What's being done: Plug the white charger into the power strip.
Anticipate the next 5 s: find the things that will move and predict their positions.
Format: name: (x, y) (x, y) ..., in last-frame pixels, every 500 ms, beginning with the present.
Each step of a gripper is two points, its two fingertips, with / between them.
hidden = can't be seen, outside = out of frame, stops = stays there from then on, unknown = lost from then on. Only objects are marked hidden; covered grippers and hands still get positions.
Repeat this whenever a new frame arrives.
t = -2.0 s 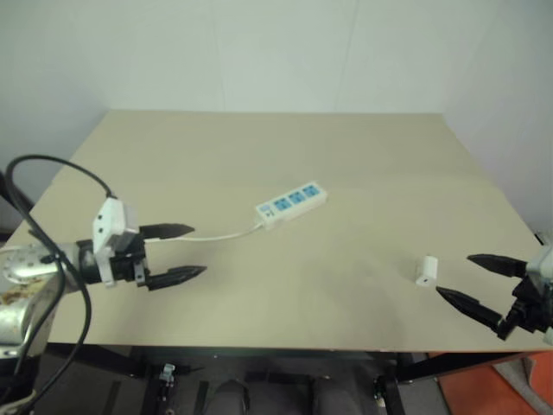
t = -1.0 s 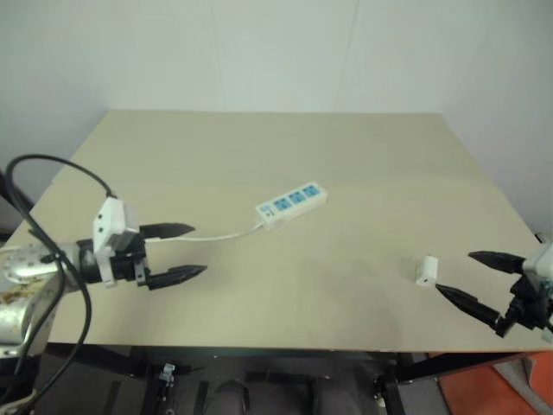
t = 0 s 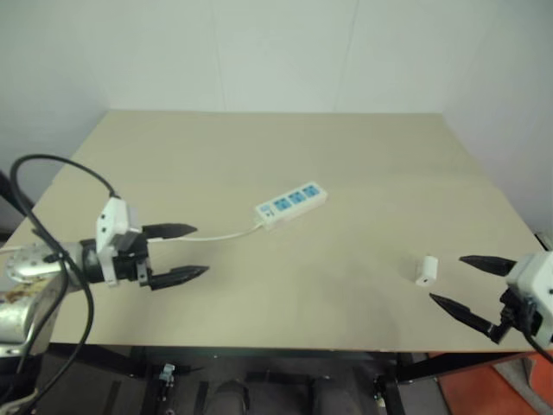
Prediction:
white power strip with blue sockets: (291, 205) (291, 205) (291, 205) (291, 205) (291, 205) (290, 216) (289, 245) (288, 256) (288, 256) (291, 258) (297, 268)
left gripper: (198, 229)/(210, 268) (202, 230)/(213, 269) (210, 229)/(221, 265) (227, 226)/(238, 253) (245, 222)/(256, 241) (250, 234)/(255, 245) (239, 260)/(241, 274) (242, 258)/(245, 286) (264, 245)/(270, 278) (268, 246)/(276, 276) (272, 253)/(279, 283)
right gripper: (459, 259)/(429, 294) (457, 260)/(428, 296) (455, 259)/(426, 296) (451, 254)/(422, 291) (448, 249)/(418, 286) (445, 248)/(416, 285) (442, 249)/(415, 286) (440, 250)/(415, 288) (441, 250)/(415, 288) (438, 247)/(412, 285) (439, 240)/(416, 279)

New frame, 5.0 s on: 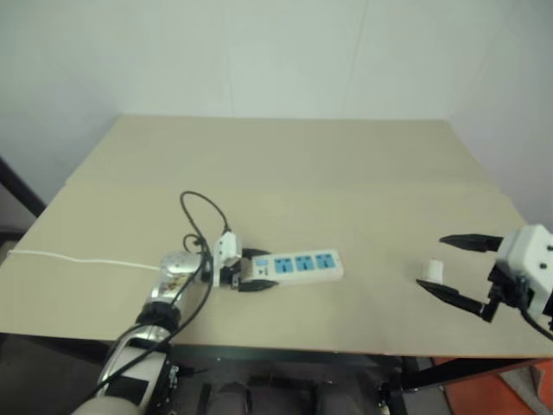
white power strip with blue sockets: (297, 268) (307, 281) stops
white charger: (432, 274) (432, 274) (430, 274) (429, 274) (427, 273) (428, 270) (391, 257) (331, 240) (299, 248) (296, 255) (294, 263)
left gripper: (272, 253)/(279, 283) (282, 262)/(284, 294) stops
right gripper: (439, 240)/(416, 279) (429, 255)/(442, 300) (415, 263)/(444, 292) (403, 268)/(444, 284) (406, 274)/(446, 286) (414, 276)/(439, 281) (381, 258)/(393, 265) (323, 229)/(321, 241) (291, 233)/(285, 247) (290, 242)/(283, 256) (288, 251)/(282, 265)

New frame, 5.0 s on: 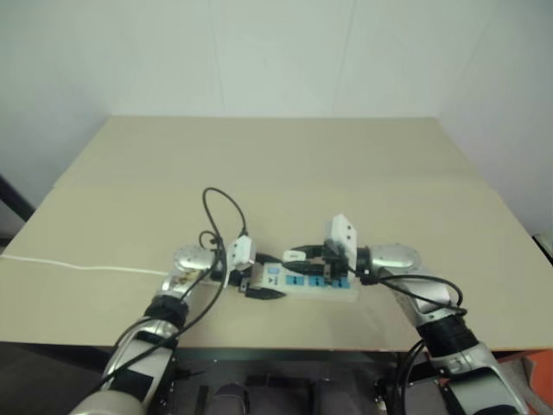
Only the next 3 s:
left gripper: (283, 263)/(286, 295) (287, 263)/(289, 296) (285, 263)/(287, 296) (284, 263)/(286, 295) (284, 262)/(287, 298) (275, 265)/(272, 302) (238, 247)/(236, 287)
right gripper: (288, 251)/(282, 265) (292, 255)/(287, 270) (291, 254)/(286, 269) (290, 254)/(285, 272) (292, 256)/(286, 287) (315, 246)/(307, 280) (370, 248)/(358, 284)

